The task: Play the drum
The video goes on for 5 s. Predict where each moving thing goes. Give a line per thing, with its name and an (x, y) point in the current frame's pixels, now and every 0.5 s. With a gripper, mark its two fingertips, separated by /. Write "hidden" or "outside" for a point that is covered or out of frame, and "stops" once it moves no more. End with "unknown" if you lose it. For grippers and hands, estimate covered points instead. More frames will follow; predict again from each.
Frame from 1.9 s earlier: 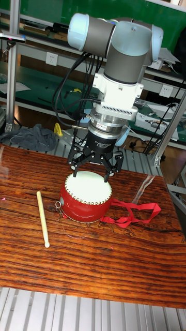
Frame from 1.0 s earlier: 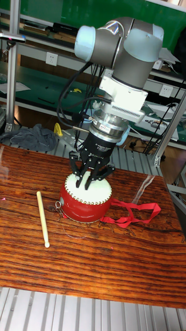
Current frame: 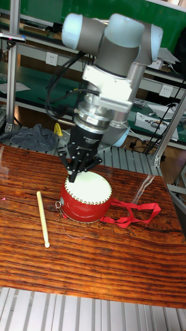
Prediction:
black two-finger gripper: (70, 182)/(73, 182) (62, 186)/(65, 186) (58, 188)/(60, 189) (56, 189)/(59, 190) (51, 188)/(54, 189) (44, 187)/(46, 188) (37, 186)/(39, 187) (41, 191)/(43, 191) (45, 196)/(47, 196) (44, 202)/(49, 201) (42, 206)/(49, 205)

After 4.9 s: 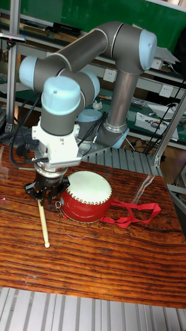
wooden drumstick: (43, 219) (43, 219) (43, 219) (43, 219) (43, 219) (43, 219) (44, 219) (44, 219) (44, 220) (47, 223) (51, 224)
black two-finger gripper: (42, 206)/(49, 204) (41, 209)/(49, 207) (39, 211)/(48, 210) (38, 213)/(47, 211) (37, 210)/(46, 208) (36, 206)/(45, 204) (37, 207)/(44, 205) (36, 207)/(42, 205) (34, 207)/(40, 205) (34, 212)/(39, 210) (34, 217)/(39, 213)

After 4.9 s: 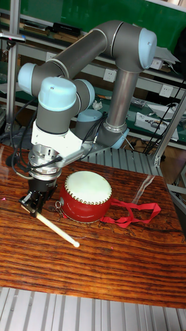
wooden drumstick: (50, 225) (57, 222) (61, 218) (63, 210) (65, 202) (63, 193) (61, 186) (62, 182) (61, 182) (59, 184) (58, 184)
black two-finger gripper: (33, 217)/(39, 213) (38, 216)/(42, 213) (42, 215)/(44, 211) (44, 208)/(46, 204) (47, 202)/(48, 198) (45, 194)/(46, 190) (44, 186)/(46, 183) (45, 182)/(46, 179) (44, 182)/(46, 178) (43, 184)/(44, 181) (41, 184)/(43, 181)

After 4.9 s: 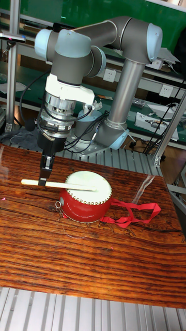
wooden drumstick: (58, 185) (55, 179) (52, 174) (48, 174) (43, 175) (52, 174) (60, 173) (69, 172) (59, 175) (48, 178) (55, 178)
black two-finger gripper: (42, 186)/(43, 182) (38, 179)/(40, 176) (35, 173)/(36, 170) (31, 172)/(33, 169) (26, 173)/(28, 170) (34, 172)/(37, 169) (43, 172)/(45, 169) (52, 171)/(53, 168) (42, 173)/(44, 170) (32, 175)/(35, 172) (39, 174)/(42, 171)

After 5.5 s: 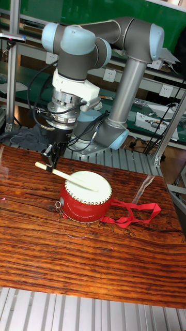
wooden drumstick: (66, 177) (64, 177) (62, 180) (60, 183) (62, 181) (65, 177) (65, 176) (62, 176) (61, 177) (62, 179) (61, 183)
black two-finger gripper: (49, 172)/(52, 169) (47, 173)/(50, 170) (45, 176)/(48, 173) (43, 180)/(45, 176) (44, 178)/(47, 175) (49, 173)/(52, 170) (48, 172)/(52, 169) (46, 173)/(50, 170) (44, 173)/(48, 170) (48, 175)/(52, 172) (48, 177)/(53, 175)

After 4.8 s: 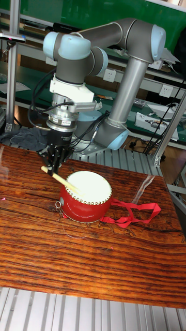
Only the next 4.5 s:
wooden drumstick: (62, 181) (58, 187) (55, 193) (51, 198) (51, 200) (49, 200) (43, 200) (39, 209) (34, 218) (34, 218)
black two-finger gripper: (50, 175)/(55, 174) (46, 179)/(51, 177) (43, 184)/(48, 183) (40, 189)/(46, 188) (40, 191)/(46, 189) (38, 190)/(44, 189) (32, 189)/(39, 188) (28, 197)/(38, 195) (24, 204)/(36, 202) (27, 204)/(33, 202)

